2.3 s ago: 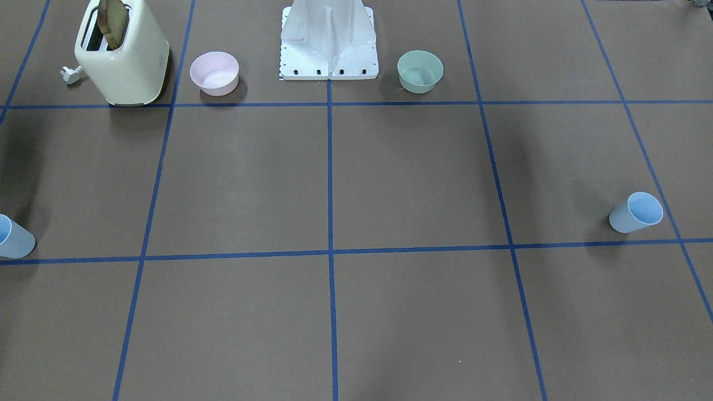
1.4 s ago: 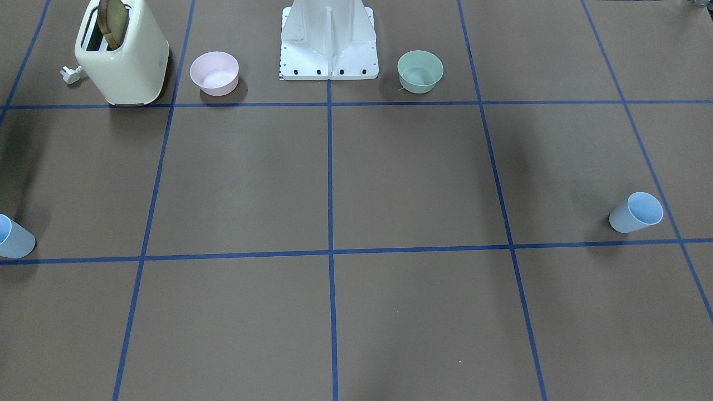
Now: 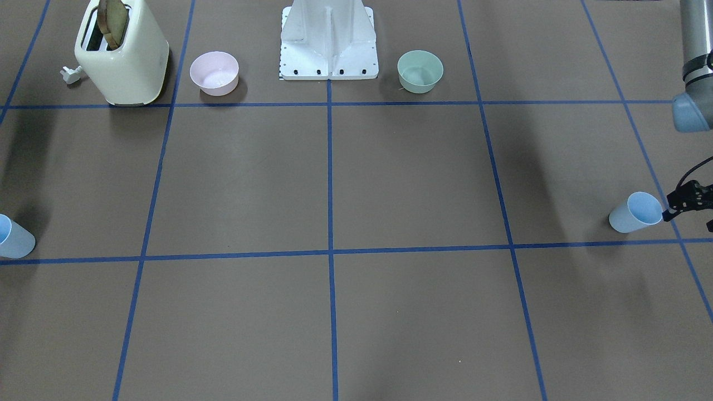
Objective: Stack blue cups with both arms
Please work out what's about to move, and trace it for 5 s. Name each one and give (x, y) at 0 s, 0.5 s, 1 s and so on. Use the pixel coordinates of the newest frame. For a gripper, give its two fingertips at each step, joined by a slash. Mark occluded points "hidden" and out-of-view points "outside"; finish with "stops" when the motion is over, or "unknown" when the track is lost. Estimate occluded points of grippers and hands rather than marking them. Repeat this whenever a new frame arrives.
light blue cup: (636, 213) (636, 213) (636, 213) (636, 213) (619, 211) (562, 196) (499, 180) (442, 165) (413, 161) (399, 161) (385, 160)
light blue cup: (9, 236) (9, 236) (9, 236) (9, 236) (9, 236) (9, 236) (9, 236) (9, 236) (9, 236) (13, 243) (16, 250)
robot's left gripper: (705, 226)/(663, 216) (689, 222)/(649, 211) (678, 219)/(641, 209) (662, 219)/(638, 212) (637, 217)/(635, 216) (590, 213)/(588, 213) (515, 190)/(513, 190) (455, 171)/(454, 171) (427, 167)/(426, 167) (419, 165)/(418, 165) (405, 165)/(404, 165)
robot's right gripper: outside outside outside outside outside outside (1, 232)/outside (9, 235)/outside (8, 230)/outside (17, 234)/outside (21, 247)/(19, 247)

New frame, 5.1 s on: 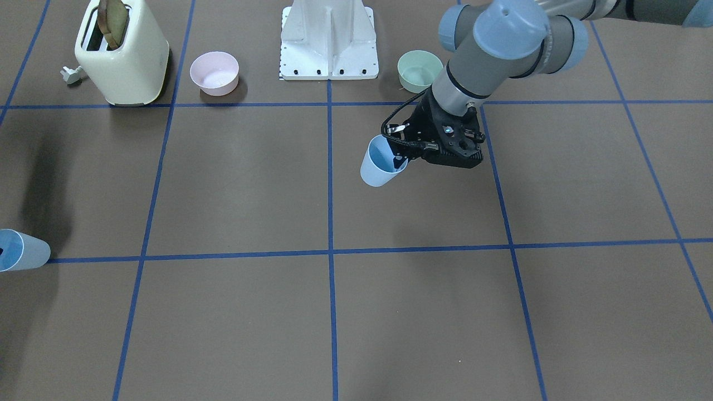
light blue cup: (383, 160) (356, 172) (337, 181) (334, 184) stops
light blue cup: (17, 251) (17, 270) (18, 283) (22, 286) (28, 288) (36, 288) (43, 288) (121, 255) (201, 221) (281, 187) (312, 177)
robot's left gripper: (401, 165)/(400, 165) (369, 170)/(367, 170) (356, 181)/(355, 181) (352, 186)/(351, 186) (351, 186)/(349, 186) (351, 186)/(346, 186) (362, 182)/(329, 177) (496, 206)/(454, 196) (688, 228)/(640, 213) outside outside
robot's right gripper: (21, 248)/(20, 248) (14, 268)/(12, 268) (23, 281)/(21, 281) (26, 285)/(24, 285) (25, 283)/(23, 283) (25, 283)/(23, 283) (42, 284)/(40, 284) (145, 260)/(143, 260) (229, 224)/(227, 224) (279, 180)/(277, 180) (310, 162)/(308, 162)

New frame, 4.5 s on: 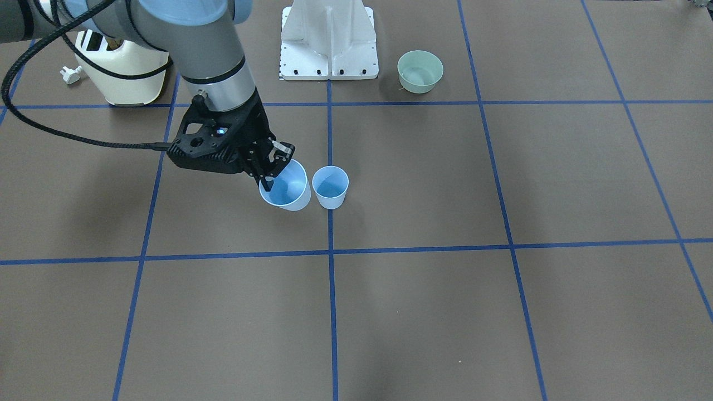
light blue cup: (285, 185) (314, 176) (340, 168) (336, 172) (332, 175) (331, 178) stops
robot's right gripper: (281, 179)/(279, 178) (312, 162)/(310, 162) (323, 168)/(321, 168) (317, 171)/(316, 170) (316, 174)/(314, 174) (320, 176)/(312, 175) (309, 183)/(265, 185) (152, 228)/(97, 238) outside outside outside

